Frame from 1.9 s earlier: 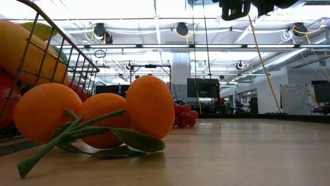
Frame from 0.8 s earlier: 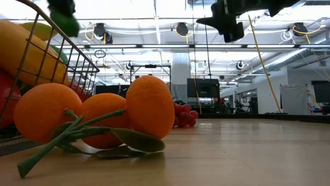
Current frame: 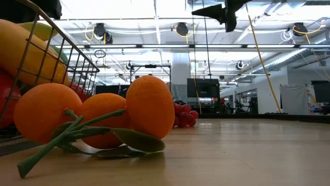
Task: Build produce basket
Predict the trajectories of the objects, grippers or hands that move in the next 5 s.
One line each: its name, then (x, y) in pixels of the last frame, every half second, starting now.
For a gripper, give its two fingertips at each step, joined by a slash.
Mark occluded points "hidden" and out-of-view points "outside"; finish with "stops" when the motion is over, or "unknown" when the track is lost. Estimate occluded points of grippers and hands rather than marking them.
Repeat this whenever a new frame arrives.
robot's left gripper: (33, 58)/(24, 50) (31, 53)/(29, 38) outside outside outside outside (74, 117)/(133, 90) (39, 128)/(95, 109) (63, 162)/(87, 158) (126, 112)/(127, 111) outside
robot's right gripper: outside/(193, 12) outside/(195, 5) outside outside outside outside outside outside/(283, 0) outside outside outside/(266, 8)

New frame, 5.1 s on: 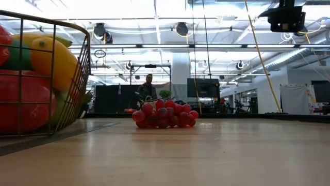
robot's right gripper: outside/(263, 10) outside/(230, 25) outside (121, 3)/(132, 20) (90, 10)/(102, 32) (90, 6)/(104, 30) (93, 10)/(106, 34) (75, 10)/(87, 36) outside/(73, 8) outside/(74, 4) outside/(80, 16)

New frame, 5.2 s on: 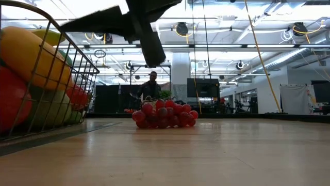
orange cluster with stem and leaves: hidden hidden hidden hidden (56, 20) (54, 52) (53, 73) (53, 78) stops
robot's left gripper: outside outside outside outside (12, 9)/(12, 8) (24, 42)/(27, 41) (62, 28)/(69, 22) outside outside outside outside
robot's right gripper: outside/(74, 16) outside/(46, 7) outside outside outside/(266, 6) outside outside outside outside (127, 19)/(137, 38) (130, 73)/(135, 87)

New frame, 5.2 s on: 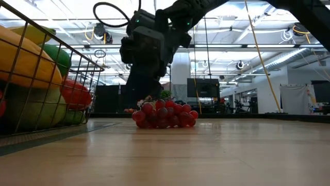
bunch of red grapes: (164, 115) (164, 115) (163, 115) (163, 115) (132, 93) (144, 14) hidden hidden hidden hidden hidden
robot's right gripper: (134, 82)/(136, 96) (142, 103)/(145, 112) (135, 102)/(138, 110) (136, 105)/(137, 106) (134, 57)/(134, 57) outside outside outside outside outside outside

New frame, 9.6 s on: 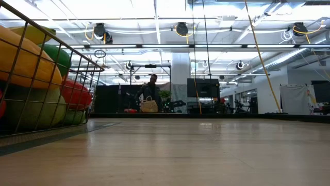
robot's left gripper: outside outside outside outside outside outside outside outside outside outside (89, 1)/outside

